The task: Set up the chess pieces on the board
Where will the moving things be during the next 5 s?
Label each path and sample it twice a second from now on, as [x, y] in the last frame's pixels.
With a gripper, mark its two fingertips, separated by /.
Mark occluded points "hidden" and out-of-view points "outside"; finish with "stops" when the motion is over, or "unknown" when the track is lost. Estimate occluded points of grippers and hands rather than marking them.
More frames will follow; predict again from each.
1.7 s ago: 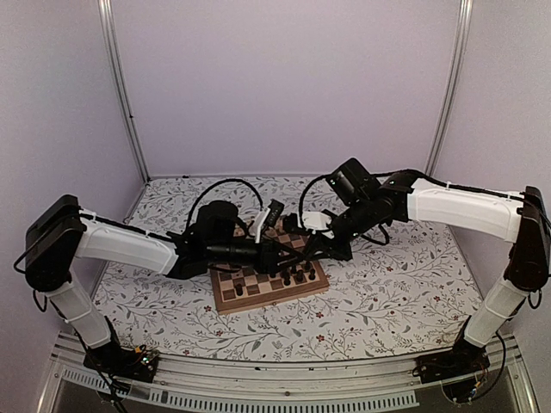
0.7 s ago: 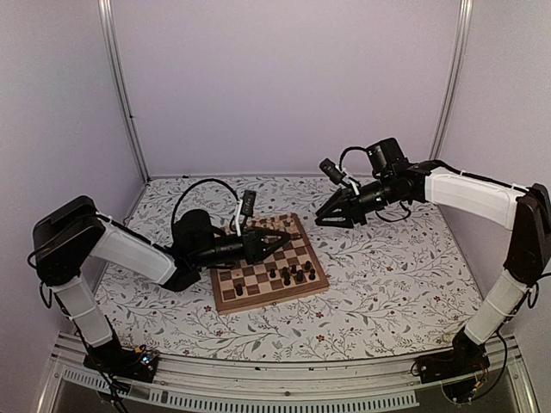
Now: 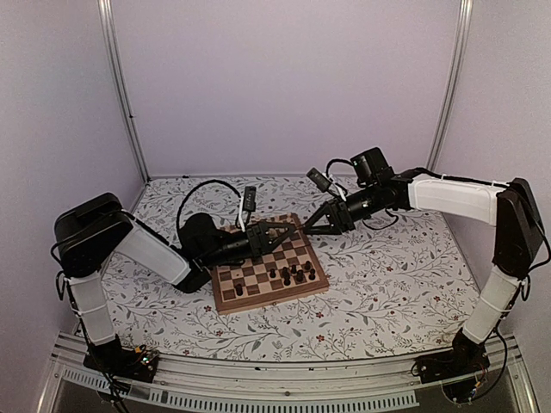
tall dark chess piece: [300, 228] [301, 227] [291, 223] [272, 227] [260, 268] [257, 284] [256, 286] [258, 286] [267, 291] stops
robot's left gripper: [293, 226]/[294, 227] [295, 226]/[297, 226] [292, 225]/[296, 226] [223, 161]/[238, 161] [181, 170]/[199, 171] [179, 170]/[196, 170] [180, 170]/[197, 170] [182, 171]/[198, 171] [192, 176]/[207, 179] [233, 238]/[246, 251] [257, 276]/[267, 296]
robot's right gripper: [304, 232]/[304, 229] [303, 231]/[303, 229] [303, 228]/[304, 227] [278, 231]/[279, 228] [264, 274]/[265, 270] [261, 285]/[261, 282] [260, 287]/[260, 282] [259, 288]/[259, 282] [270, 293]/[270, 281] [313, 250]/[315, 237] [334, 241]/[336, 228]

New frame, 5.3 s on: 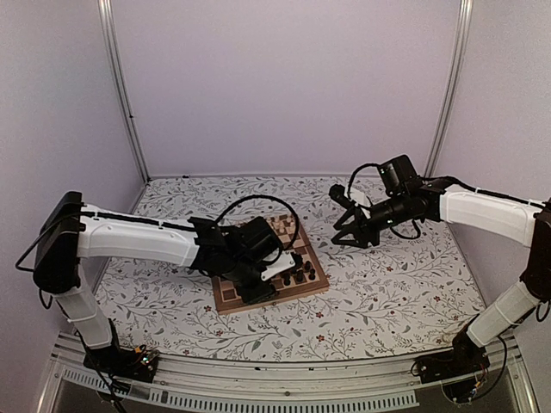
tall dark chess piece: [270, 293] [271, 293] [270, 286] [275, 247] [282, 225] [280, 225] [272, 229] [249, 260] [256, 282] [253, 287] [252, 287]
robot's left gripper: [264, 281]/[271, 298] [264, 290]/[268, 301] [265, 293]/[267, 298] [270, 238]/[273, 242] [275, 227]/[279, 231] [279, 229]/[283, 233] [253, 193]/[271, 209] [187, 158]/[208, 166] [179, 157]/[199, 164] stops
robot's right gripper: [333, 241]/[335, 228] [333, 242]/[336, 229] [333, 240]/[335, 227] [301, 201]/[302, 196] [281, 224]/[281, 222] [280, 224]/[280, 223] [273, 223]/[274, 222] [253, 266]/[253, 263] [254, 280]/[254, 277] [251, 287]/[251, 284] [250, 290]/[250, 280]

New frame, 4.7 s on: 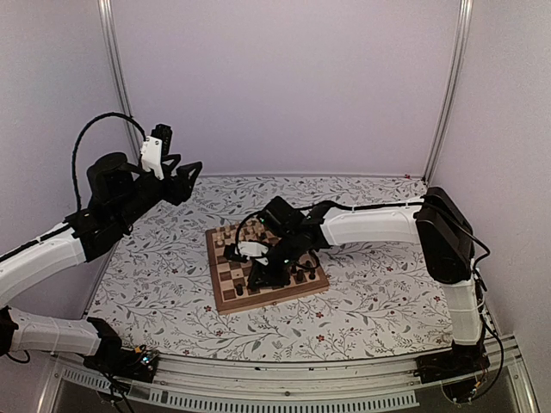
dark pawn: hidden hidden [245, 252] [245, 252] [245, 252] [246, 252] [250, 253] [251, 240] [256, 227] stops
dark pawn: hidden hidden [252, 250] [252, 250] [252, 250] [253, 250] [256, 250] [256, 237] [261, 224] stops
dark chess piece: hidden hidden [239, 250] [239, 250] [239, 250] [241, 252] [244, 254] [244, 242] [248, 232] stops
robot's left gripper: [180, 157]/[200, 165] [182, 160]/[202, 167] [226, 190]/[239, 198] [236, 231]/[245, 243] [238, 242]/[246, 252] [239, 250]/[245, 259] [244, 258]/[246, 262] [243, 238]/[245, 241] [248, 229]/[250, 231] stops
robot's right gripper: [250, 287]/[250, 282] [252, 288]/[253, 276] [306, 212]/[310, 202] [305, 223]/[308, 213] [304, 224]/[306, 214] [303, 225]/[306, 215] [303, 226]/[305, 217] [294, 223]/[296, 216] [273, 219]/[275, 218] [262, 224]/[262, 224] [269, 221]/[270, 221]

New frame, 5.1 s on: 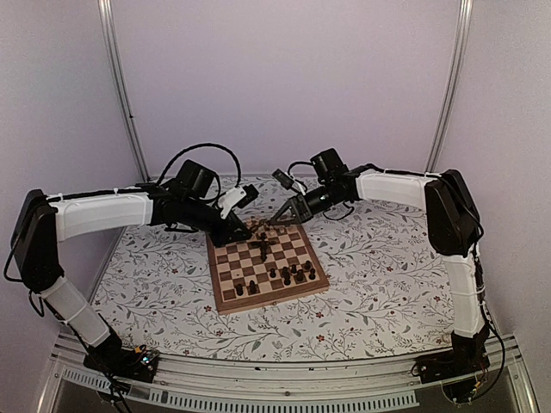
dark pawn: [255, 227] [243, 218] [226, 205] [225, 204] [225, 202] [225, 202] [225, 202] [227, 203] [248, 204] [254, 209] [255, 211]
dark pawn: [265, 224] [264, 242] [256, 256] [261, 268] [260, 274] stops
dark chess piece: [247, 233] [236, 224] [220, 212] [219, 210] [219, 209] [219, 209] [219, 209] [221, 210] [241, 212] [247, 216] [248, 218]
robot's left gripper: [248, 233]/[250, 236] [233, 223]/[235, 226] [220, 212]/[223, 214] [218, 211]/[221, 213] [218, 210]/[221, 212] [218, 210]/[221, 212] [218, 210]/[221, 212] [220, 211]/[223, 213] [242, 211]/[244, 213] [249, 217]/[250, 219] [250, 218]/[251, 220]
robot's right gripper: [272, 223]/[273, 223] [266, 243]/[267, 241] [258, 258]/[259, 255] [263, 267]/[263, 264] [261, 275]/[261, 271] [263, 277]/[263, 273] [263, 280]/[262, 275] [261, 275]/[261, 263] [278, 183]/[281, 178] [262, 202]/[263, 200] [260, 205]/[261, 205]

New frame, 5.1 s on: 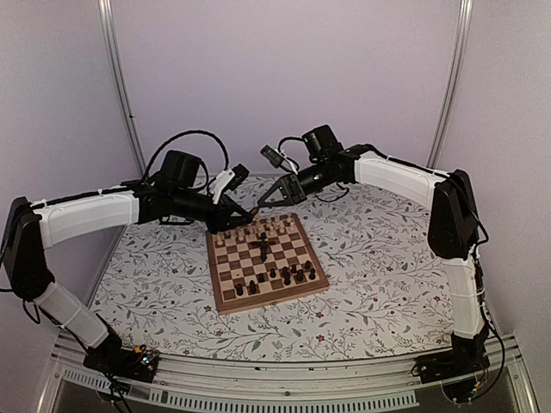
dark pawn: [255, 211] [253, 218] [246, 248] [248, 273] [249, 278] stops
dark chess piece: [248, 218] [241, 212] [220, 200] [220, 201] [220, 201] [220, 202] [223, 205] [244, 222] [262, 233] hidden hidden
robot's left gripper: [250, 218]/[251, 220] [240, 215]/[242, 217] [218, 203]/[221, 205] [217, 203]/[220, 205] [217, 204]/[220, 206] [217, 205]/[220, 206] [219, 206]/[222, 208] [245, 227]/[247, 229] [258, 238]/[258, 239] [260, 241]/[260, 242] [260, 244]/[261, 245]
robot's right gripper: [260, 205]/[261, 204] [263, 207]/[263, 206] [242, 252]/[242, 250] [250, 271]/[250, 269] [250, 276]/[250, 273] [249, 277]/[249, 272] [249, 275]/[250, 267] [276, 231]/[278, 216] [268, 240]/[265, 221] [266, 246]/[262, 231] [265, 245]/[263, 239]

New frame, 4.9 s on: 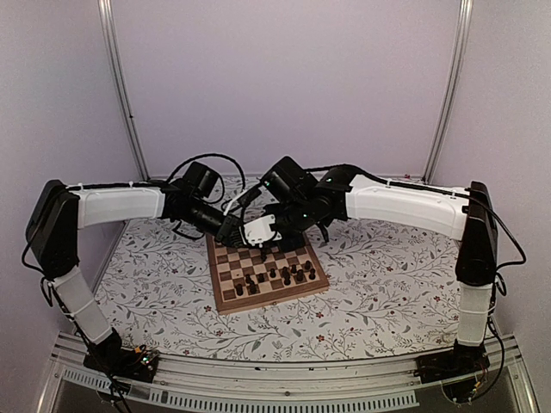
dark chess piece: hidden [283, 218] [282, 215] [282, 215] [283, 217] [268, 234] [238, 267] [230, 289] [228, 294] stops
robot's left gripper: [261, 245]/[261, 246] [240, 199]/[244, 212] [267, 204]/[274, 222] [275, 209]/[281, 222] [284, 215]/[286, 219] [267, 211]/[268, 215] [233, 271]/[235, 274] [227, 288]/[230, 290] [225, 291]/[228, 293] [226, 290]/[230, 294] [225, 276]/[237, 285]
robot's right gripper: [265, 245]/[263, 239] [283, 230]/[283, 225] [285, 223]/[284, 221] [285, 224]/[284, 222] [286, 226]/[285, 223] [293, 236]/[291, 225] [297, 231]/[296, 217] stops

